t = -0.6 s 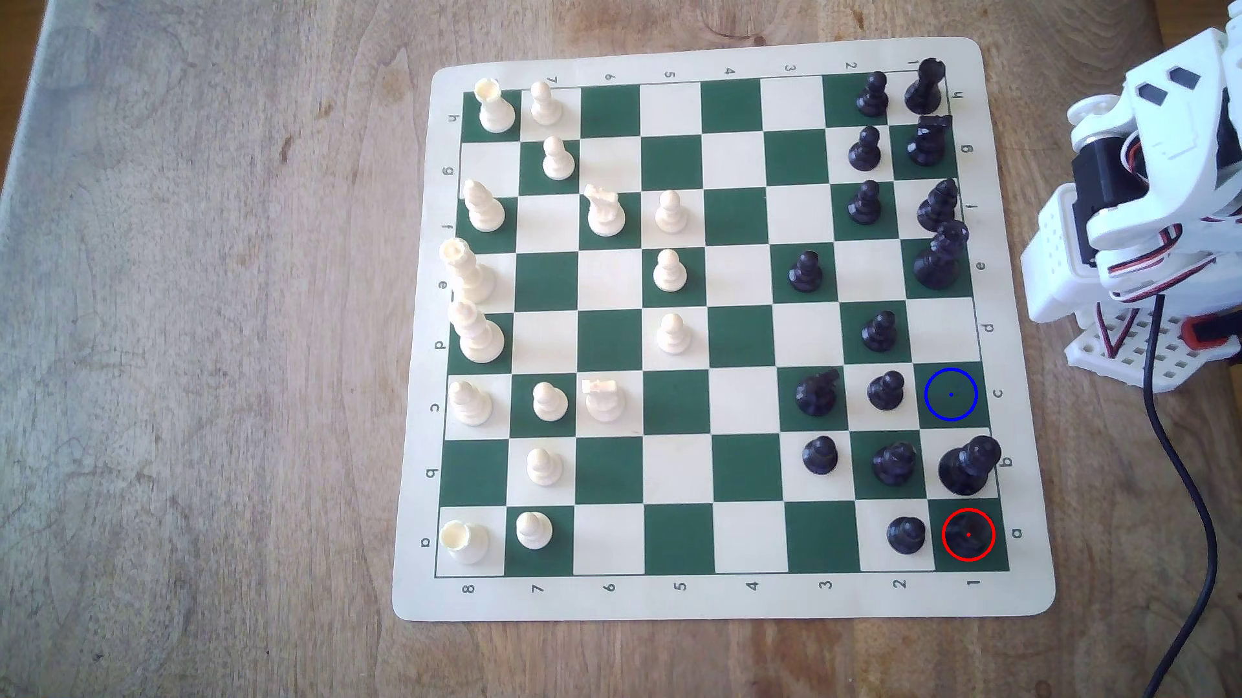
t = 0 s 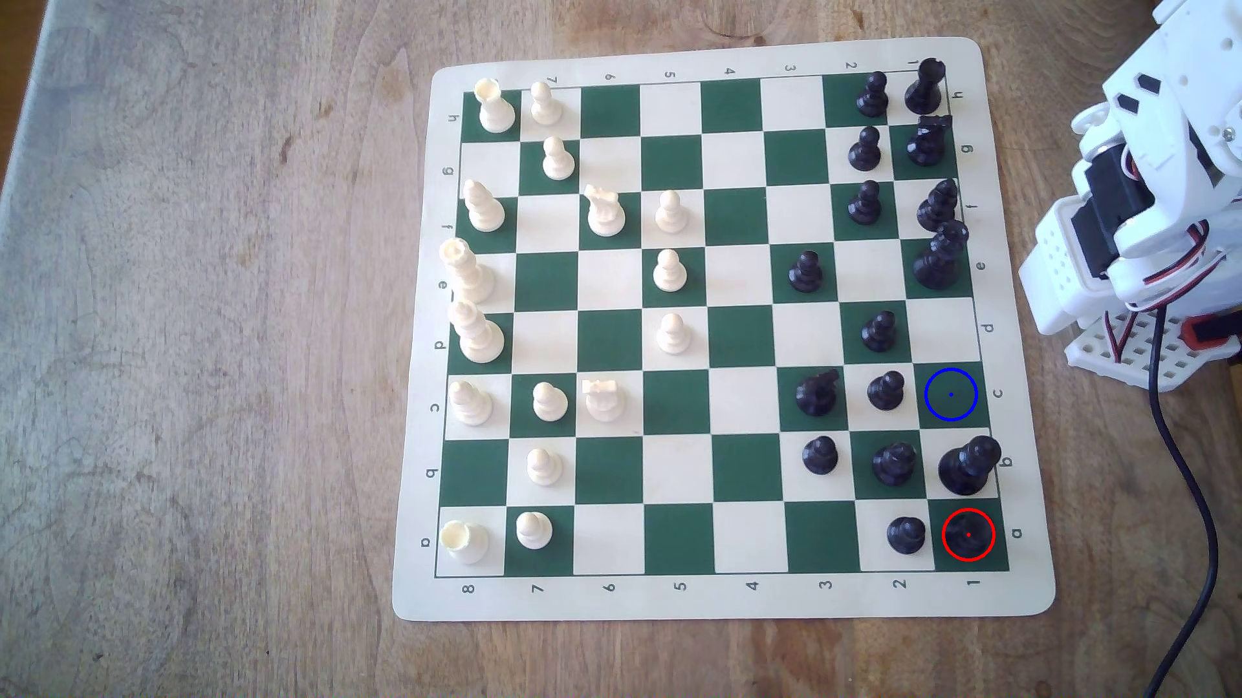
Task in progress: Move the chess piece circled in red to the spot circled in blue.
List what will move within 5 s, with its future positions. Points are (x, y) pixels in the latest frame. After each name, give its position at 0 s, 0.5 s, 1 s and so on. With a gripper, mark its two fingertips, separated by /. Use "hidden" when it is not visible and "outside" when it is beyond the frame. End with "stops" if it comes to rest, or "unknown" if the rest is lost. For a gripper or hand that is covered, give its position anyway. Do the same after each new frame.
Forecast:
gripper: outside outside/(1108, 10) (908, 91)/(919, 130) (896, 356)/(940, 408) (970, 433)/(1021, 464) (980, 487)/(1026, 510) (959, 517)/(1000, 538) (952, 520)/(986, 539) (960, 517)/(989, 532) (959, 529)/(985, 542) (962, 524)/(975, 531)

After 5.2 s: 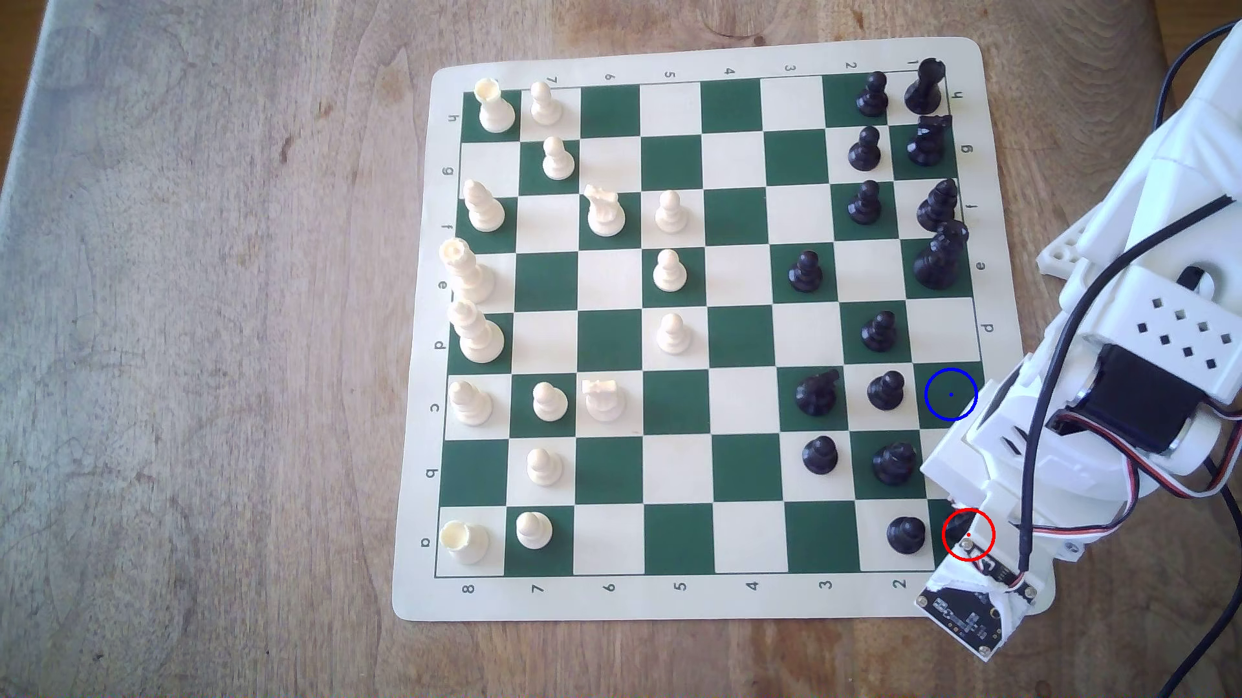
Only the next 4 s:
gripper: (967, 520)/(980, 527) (997, 502)/(1010, 510) (989, 410)/(1001, 419) (991, 370)/(1002, 378) (965, 384)/(976, 392) (955, 386)/(965, 395) (949, 386)/(959, 394) (952, 384)/(962, 393) (953, 383)/(984, 410)

